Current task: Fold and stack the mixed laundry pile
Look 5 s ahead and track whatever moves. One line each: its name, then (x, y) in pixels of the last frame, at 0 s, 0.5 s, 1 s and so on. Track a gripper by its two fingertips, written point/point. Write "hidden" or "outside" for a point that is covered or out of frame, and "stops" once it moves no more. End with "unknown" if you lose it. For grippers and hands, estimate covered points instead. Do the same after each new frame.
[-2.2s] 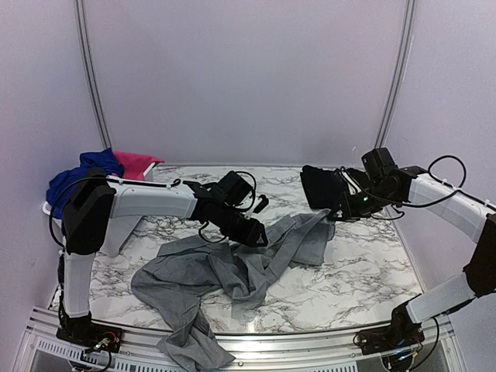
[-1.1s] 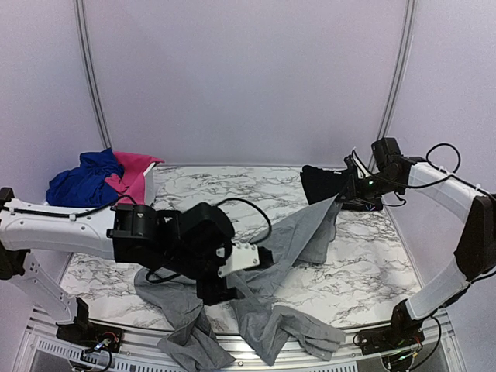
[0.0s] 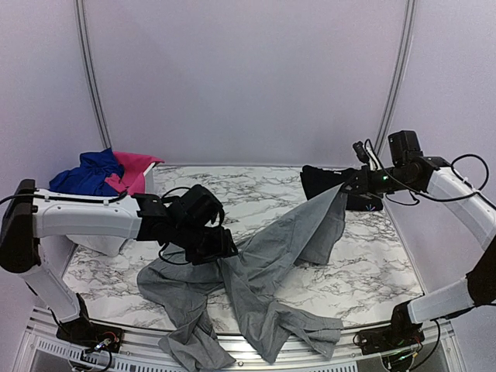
grey long-sleeved shirt: (246, 278) (248, 275) (256, 237) (252, 182) (262, 178) (261, 203) (251, 252) (250, 268) stops
robot's left gripper: (217, 259)/(237, 254) (219, 266)/(219, 266) (169, 159)/(169, 159) (139, 80)/(139, 80) (112, 33)/(112, 33) (144, 72)/(144, 72) (162, 144)/(189, 139) (169, 199)/(199, 201) (177, 239)/(206, 241) (174, 224)/(203, 224) (159, 288)/(179, 286)
robot's right gripper: (341, 188)/(341, 188) (344, 188)/(344, 188) (369, 152)/(369, 152) (392, 92)/(392, 92) (446, 55)/(446, 55) (392, 119)/(392, 119) (354, 161)/(368, 165) (324, 230)/(337, 232) (317, 241)/(329, 243) (320, 218)/(332, 219) (318, 208)/(329, 209)

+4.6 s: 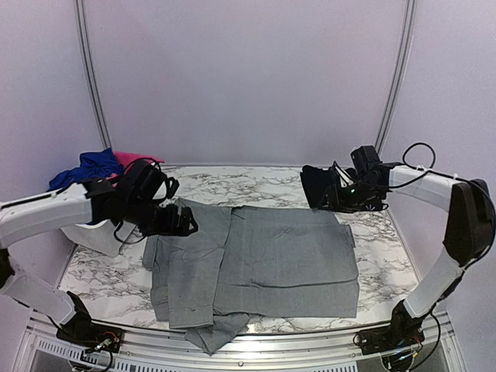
grey long-sleeved shirt: (250, 264) (250, 264) (250, 264) (249, 263) (246, 256) (246, 257) (246, 257) (245, 256) stops
robot's left gripper: (169, 230)/(198, 230) (159, 293)/(177, 291) (171, 305)/(181, 302) (190, 283)/(190, 283) (210, 112)/(210, 112) (188, 140)/(208, 129) (198, 209)/(223, 213) (189, 210)/(215, 213) (182, 176)/(208, 181) (192, 277)/(206, 303) (207, 325)/(213, 353)
robot's right gripper: (318, 207)/(330, 209) (318, 210)/(330, 211) (318, 211)/(330, 212) (318, 213)/(329, 214) (322, 211)/(334, 212) (325, 225)/(337, 226) (320, 237)/(331, 239) (318, 258)/(329, 260) (310, 235)/(321, 236) (306, 220)/(316, 220) (308, 231)/(317, 231)

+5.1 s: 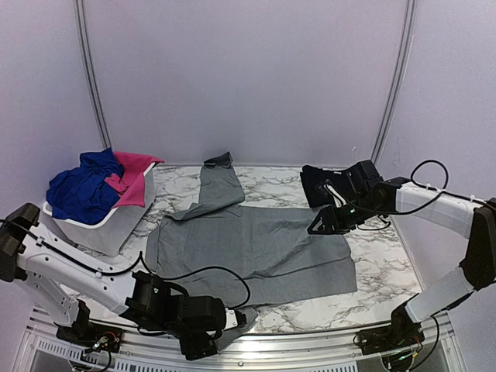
grey long-sleeved shirt: (242, 253) (244, 255) (245, 247) (245, 251) (244, 259) (244, 260) (244, 260) (242, 248) (242, 243) stops
robot's left gripper: (208, 325)/(215, 353) (210, 335)/(210, 335) (232, 290)/(232, 291) (216, 234)/(216, 234) (268, 235)/(280, 260) (181, 199)/(207, 205) (177, 232)/(205, 236) (181, 218)/(203, 220) (179, 197)/(203, 197) (176, 246)/(200, 252) (174, 252)/(199, 259)
robot's right gripper: (308, 231)/(318, 231) (310, 231)/(320, 231) (310, 232)/(319, 232) (307, 224)/(315, 223) (311, 223)/(318, 221) (313, 254)/(323, 252) (309, 249)/(321, 249) (306, 229)/(318, 230) (312, 213)/(324, 214) (279, 267)/(291, 263) (268, 290)/(290, 275)

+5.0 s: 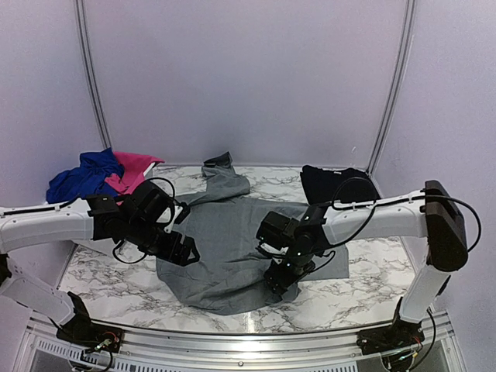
robot's left gripper: (174, 252)/(199, 259) (164, 261)/(186, 269) (163, 259)/(186, 270) (162, 254)/(185, 264) (165, 255)/(187, 265) (171, 252)/(189, 264) (183, 224)/(205, 244) (221, 205)/(245, 227) (234, 193)/(245, 203) (243, 196)/(243, 196) (223, 198)/(223, 198)
robot's right gripper: (274, 290)/(293, 276) (309, 298)/(309, 298) (276, 280)/(303, 271) (290, 278)/(291, 277) (286, 265)/(286, 265) (259, 240)/(259, 240) (242, 202)/(242, 202) (238, 191)/(238, 191) (236, 191)/(236, 191) (239, 183)/(247, 197) (291, 217)/(304, 226)

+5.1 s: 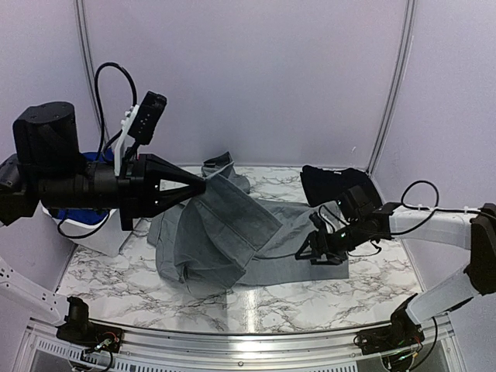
grey long-sleeved shirt: (239, 235) (239, 235) (238, 236) (238, 236) (237, 232) (235, 226) (236, 221) (238, 217) (242, 221) (245, 225) (245, 225)
robot's left gripper: (205, 186)/(205, 186) (182, 218)/(182, 218) (182, 200)/(182, 200) (179, 192)/(179, 192) (165, 174)/(165, 174) (180, 133)/(180, 133) (192, 97)/(192, 97) (217, 106)/(217, 106) (210, 79)/(211, 79) (197, 123)/(210, 123) (170, 212)/(184, 212)
robot's right gripper: (296, 256)/(311, 260) (312, 258)/(327, 257) (340, 272)/(354, 275) (343, 275)/(343, 275) (349, 270)/(349, 270) (355, 237)/(355, 237) (351, 225)/(351, 225) (348, 224)/(348, 224) (344, 212)/(344, 212) (337, 210)/(352, 220) (341, 235)/(353, 240)

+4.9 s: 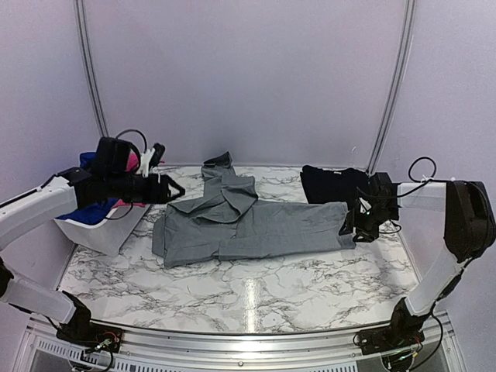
grey long-sleeved shirt: (245, 225) (245, 225) (244, 225) (244, 225) (244, 225) (244, 228) (246, 234) (247, 238) stops
robot's left gripper: (171, 193)/(184, 192) (159, 245)/(174, 244) (168, 243)/(180, 242) (167, 240)/(181, 241) (171, 245)/(181, 246) (169, 241)/(169, 241) (163, 250)/(163, 250) (154, 260)/(166, 259) (161, 269)/(165, 268) (163, 260)/(163, 260) (158, 278)/(158, 278)
robot's right gripper: (340, 233)/(353, 239) (342, 240)/(352, 244) (342, 243)/(349, 245) (343, 244)/(348, 246) (343, 246)/(347, 247) (347, 248)/(347, 248) (353, 260)/(353, 260) (351, 269)/(351, 269) (350, 269)/(350, 269) (347, 258)/(361, 264) (323, 233)/(336, 239)

